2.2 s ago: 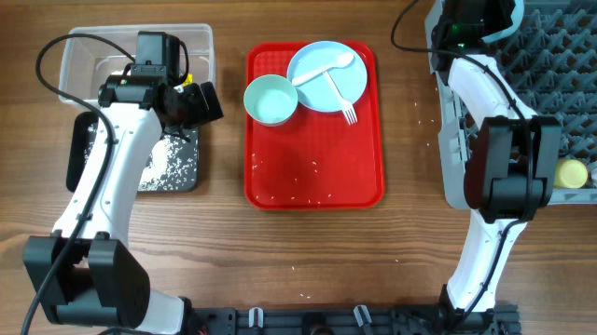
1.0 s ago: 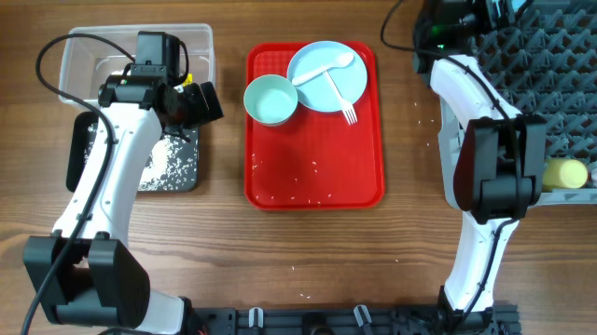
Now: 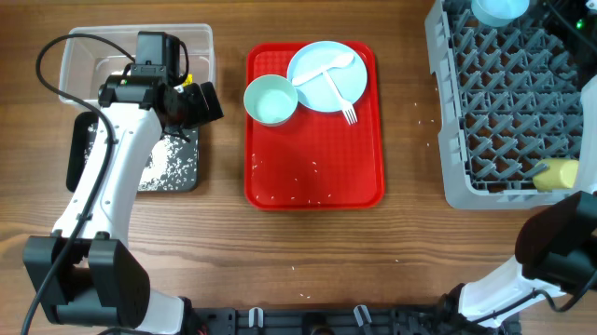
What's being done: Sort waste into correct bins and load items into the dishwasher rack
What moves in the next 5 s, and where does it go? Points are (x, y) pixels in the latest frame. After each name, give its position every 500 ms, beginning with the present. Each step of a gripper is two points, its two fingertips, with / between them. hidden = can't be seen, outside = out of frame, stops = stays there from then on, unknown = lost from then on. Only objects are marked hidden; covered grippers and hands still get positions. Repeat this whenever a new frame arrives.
light blue bowl: (500, 4) (498, 4) (499, 4) (501, 8) (504, 13) hidden (502, 12) (493, 20) (486, 31) (478, 43) (470, 50)
robot's right gripper: outside/(585, 19) (504, 5)/(532, 29) (504, 13)/(520, 30) (507, 24)/(507, 25) (564, 17)/(564, 17) (518, 1)/(518, 1) (517, 0)/outside (505, 10)/(512, 6) (461, 38)/(495, 16) (454, 31)/(494, 11) (361, 66)/(404, 52)

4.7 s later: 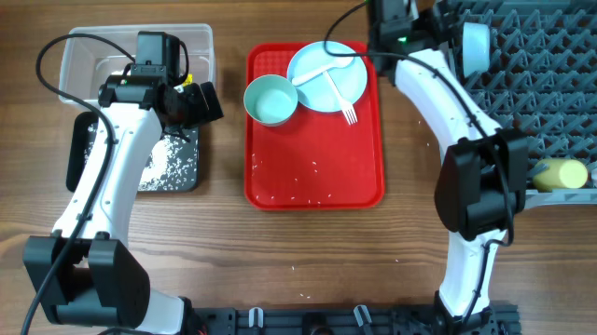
mint green bowl: (271, 100) (271, 100) (271, 100) (273, 101) (366, 72) (503, 61) (545, 80) (529, 93) (511, 90) (492, 88) (477, 111)
robot's right gripper: (409, 37)/(450, 18) (311, 70)/(345, 65) (283, 90)/(307, 88) (298, 98)/(298, 98) (392, 42)/(392, 42) (541, 82)/(543, 82) (570, 53)/(570, 53) (529, 79)/(529, 79) (503, 87)/(514, 80) (485, 49)/(520, 33) (488, 51)/(522, 31)

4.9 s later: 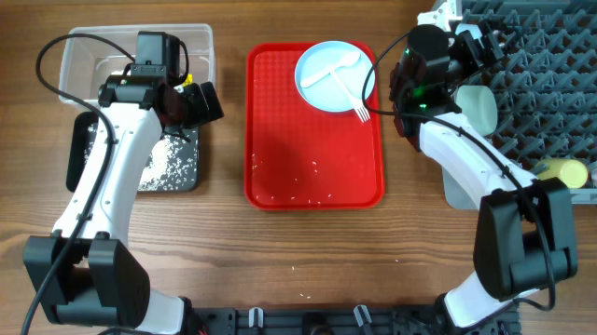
white plastic fork: (350, 95) hidden (350, 95) (350, 95) (349, 95) (349, 97) (349, 98) (348, 100) (346, 103) (386, 121) (469, 162)
robot's right gripper: (491, 52)/(523, 29) (388, 72)/(420, 50) (314, 41)/(351, 33) (336, 93)/(360, 88) (343, 98)/(357, 94) (348, 93)/(353, 92) (343, 86)/(353, 84) (342, 104)/(354, 102) (348, 105)/(349, 105) (372, 93)/(373, 93) (476, 147)/(477, 147)

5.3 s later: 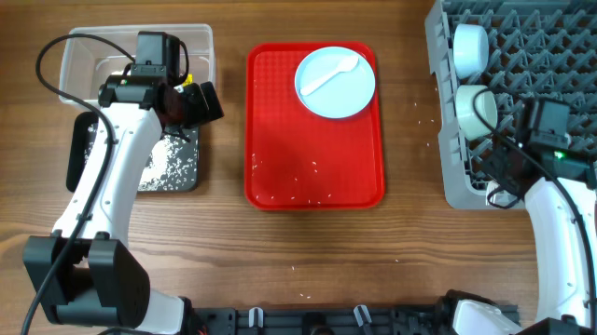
white plastic fork: (504, 184) (504, 190) (508, 190) (523, 279) (526, 280) (526, 280) hidden (526, 280) stops
robot's right gripper: (506, 171)/(507, 171) (518, 189)/(518, 190) (519, 146)/(526, 194) (508, 128)/(527, 173) (454, 114)/(490, 139) (417, 113)/(455, 126) (328, 31)/(370, 32) (304, 37)/(333, 51) (310, 60)/(335, 74) (324, 71)/(324, 71) (348, 71)/(349, 72)

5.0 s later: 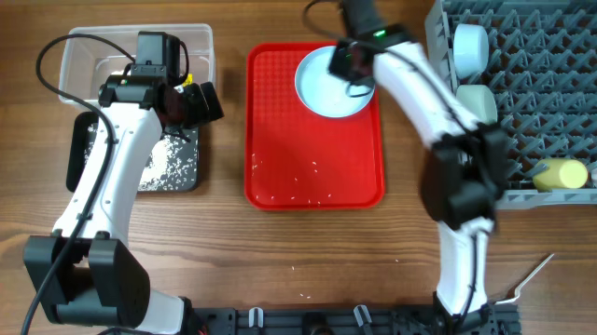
light blue plate: (335, 82) (335, 82) (335, 82) (335, 82) (335, 82) (335, 83) (335, 90) (334, 94) (331, 100) (327, 106) (370, 88)
white plastic spoon: hidden (461, 117) (486, 147) (502, 174) hidden hidden (506, 182) (506, 182) hidden hidden hidden
robot's right gripper: (348, 71)/(349, 72) (471, 115)/(472, 116) (500, 156)/(501, 157) (505, 141)/(520, 183) (379, 53)/(420, 69) (336, 90)/(374, 102) (345, 107)/(357, 111) (344, 100)/(363, 107) (351, 123)/(365, 130) (357, 124)/(357, 124) (426, 42)/(426, 42)

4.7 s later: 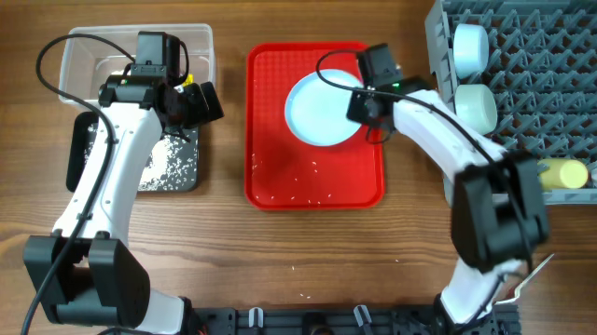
light blue plate: (326, 108) (400, 75) (474, 43) (533, 19) (530, 29) (527, 40) stops
robot's right gripper: (368, 109)/(368, 109) (482, 8)/(483, 8) outside (573, 4)/(573, 4) (538, 18)/(594, 2) outside (324, 67)/(352, 102) (332, 142)/(374, 120) (396, 179)/(445, 160) (399, 183)/(448, 167) (401, 181)/(450, 165)

